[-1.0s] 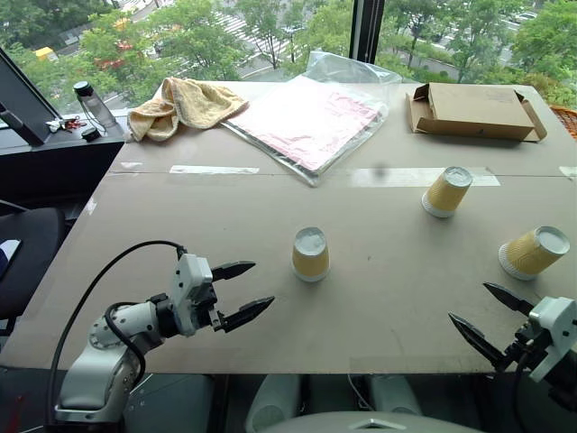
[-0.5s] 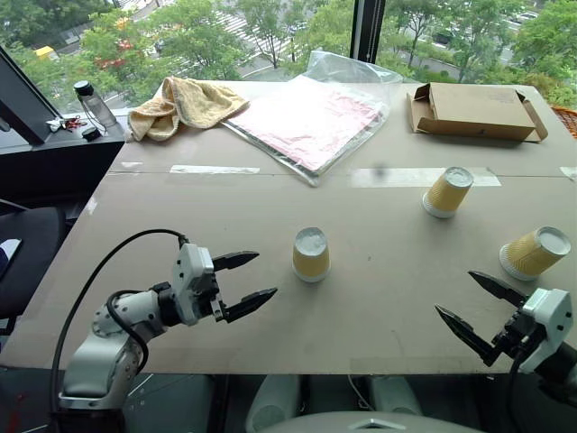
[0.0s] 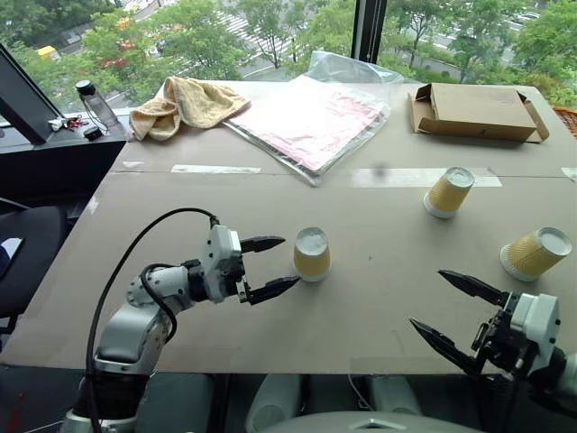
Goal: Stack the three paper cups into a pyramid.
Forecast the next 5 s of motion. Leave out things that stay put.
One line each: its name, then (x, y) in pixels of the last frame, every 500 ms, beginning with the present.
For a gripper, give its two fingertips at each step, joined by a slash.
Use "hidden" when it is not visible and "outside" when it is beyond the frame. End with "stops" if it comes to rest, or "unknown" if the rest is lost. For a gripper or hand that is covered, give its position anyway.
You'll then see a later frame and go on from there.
yellow paper cup: (311, 255) (329, 248) (345, 235) (347, 234) (346, 229) stops
yellow paper cup: (534, 253) (534, 253) (534, 253) (534, 253) (534, 253) (534, 253) (534, 254) (515, 252) (405, 232) (392, 232) (386, 232)
left gripper: (286, 239)/(301, 277) (312, 237)/(322, 253) (330, 223)/(338, 240) (337, 214)/(354, 246) (344, 208)/(360, 238) (338, 213)/(353, 245) (320, 245)/(324, 288) (319, 245)/(324, 291) (279, 246)/(288, 290) stops
right gripper: (408, 318)/(437, 271) (411, 319)/(446, 276) (416, 315)/(456, 277) (418, 312)/(460, 276) (427, 301)/(475, 270) (462, 271)/(512, 254) (528, 237)/(565, 239) (505, 236)/(535, 230) (389, 226)/(417, 207) (392, 205)/(423, 182) (406, 178)/(442, 153)

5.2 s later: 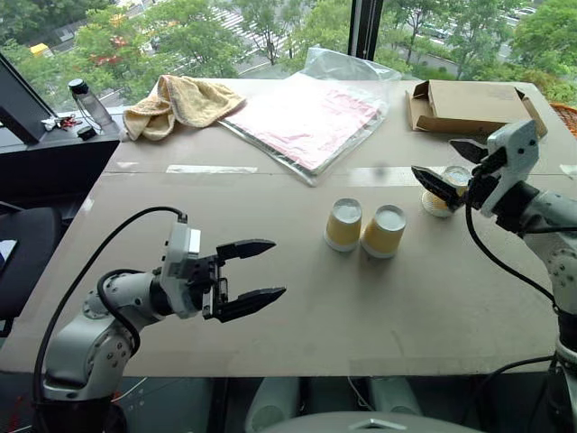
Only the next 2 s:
yellow paper cup: (447, 192) (448, 191) (434, 167) (408, 175) (382, 196)
left gripper: (276, 244)/(287, 289) (276, 237)/(289, 282) (273, 224)/(289, 267) (262, 224)/(277, 265) (250, 228)/(262, 268)
right gripper: (411, 167)/(449, 141) (435, 176)/(464, 162) (422, 159)/(452, 142) (392, 179)/(422, 148) (362, 213)/(389, 166)

